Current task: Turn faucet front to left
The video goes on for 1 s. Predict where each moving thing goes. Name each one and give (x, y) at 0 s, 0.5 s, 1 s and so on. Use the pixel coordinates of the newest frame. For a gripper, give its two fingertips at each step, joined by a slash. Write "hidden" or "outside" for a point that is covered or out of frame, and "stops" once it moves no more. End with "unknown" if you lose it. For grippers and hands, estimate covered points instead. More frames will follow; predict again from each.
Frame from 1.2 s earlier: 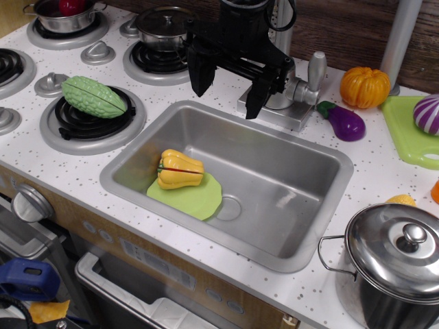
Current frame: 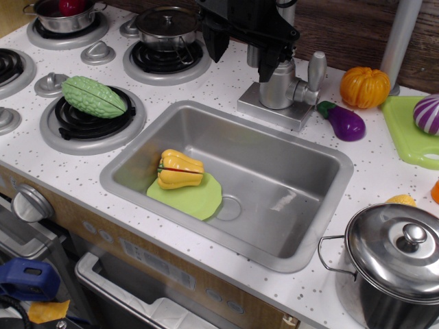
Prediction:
gray toy faucet: (274, 49) (271, 45) (269, 41)
black robot gripper: (216, 62)/(263, 82) (208, 49)/(240, 62) (195, 39)/(215, 47)

